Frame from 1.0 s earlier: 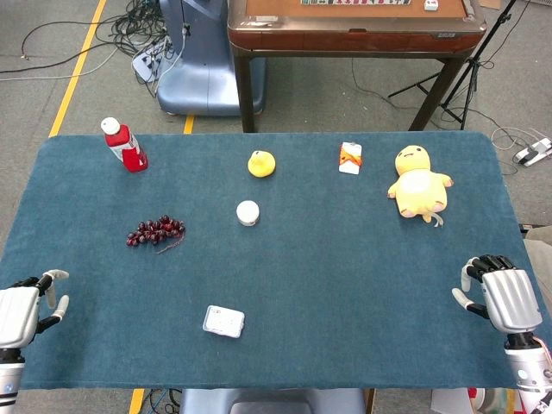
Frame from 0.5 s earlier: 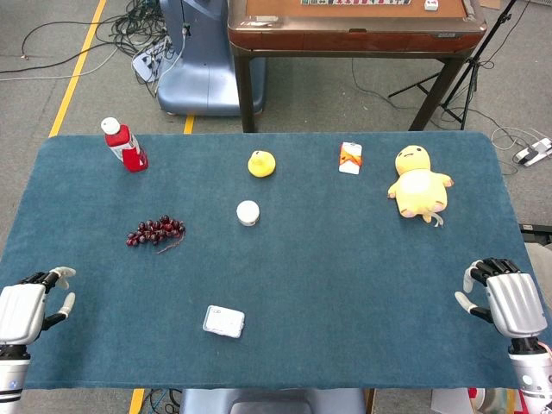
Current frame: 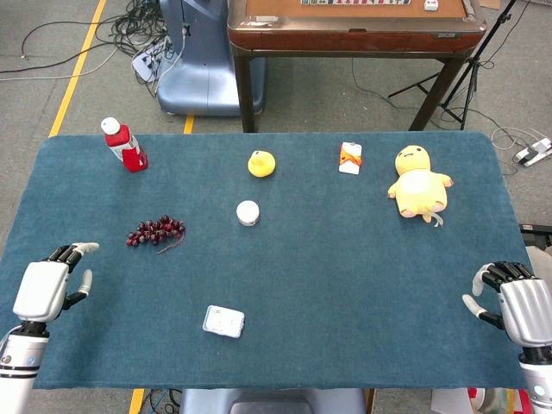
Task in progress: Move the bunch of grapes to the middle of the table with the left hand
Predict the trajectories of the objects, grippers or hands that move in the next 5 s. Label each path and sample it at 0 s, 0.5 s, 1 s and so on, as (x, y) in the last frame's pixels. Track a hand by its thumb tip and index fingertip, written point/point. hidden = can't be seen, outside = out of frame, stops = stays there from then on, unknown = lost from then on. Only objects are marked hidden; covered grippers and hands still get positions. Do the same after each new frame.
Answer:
bunch of dark red grapes: (157, 232) (157, 232) (157, 232) (157, 232) (157, 232) (158, 233) (166, 240) (180, 252) (185, 260) stops
left robot hand: (89, 271)/(97, 246) (120, 246)/(130, 212) (138, 234)/(150, 204) (140, 231)/(149, 205) (141, 235)/(148, 211) (147, 245)/(155, 222) (162, 258)/(172, 236) (183, 277)/(200, 256) (196, 293)/(217, 271) (174, 277)/(193, 251) (160, 271)/(174, 245)
right robot hand: (464, 296)/(476, 293) (468, 297)/(481, 294) (473, 297)/(486, 293) (475, 297)/(489, 293) (476, 297)/(490, 293) (478, 297)/(492, 293) (480, 297)/(494, 293) (481, 297)/(495, 293) stops

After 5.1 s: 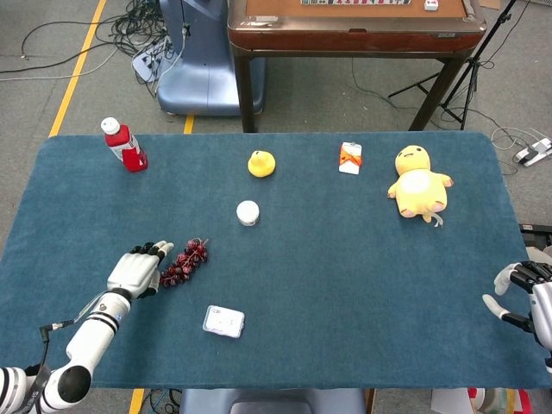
bunch of dark red grapes: (185, 263) (185, 263) (207, 262) (224, 260) (225, 260) (224, 260) (225, 261) (230, 264) stops
left robot hand: (159, 271)/(172, 245) (170, 279)/(185, 256) (196, 286)/(214, 264) (222, 287)/(242, 264) (217, 282)/(237, 257) (192, 280)/(211, 255) (198, 289)/(214, 265) (216, 302)/(236, 280) (222, 306)/(245, 280) (168, 288)/(185, 254) (97, 288)/(103, 246)
right robot hand: (484, 296)/(499, 293) (485, 296)/(500, 293) (487, 296)/(502, 293) (490, 296)/(505, 293) (490, 296)/(505, 293) (488, 297)/(504, 294) (489, 296)/(505, 293) (492, 296)/(506, 293) (491, 296)/(507, 293) (485, 295)/(500, 292) (473, 294)/(486, 289)

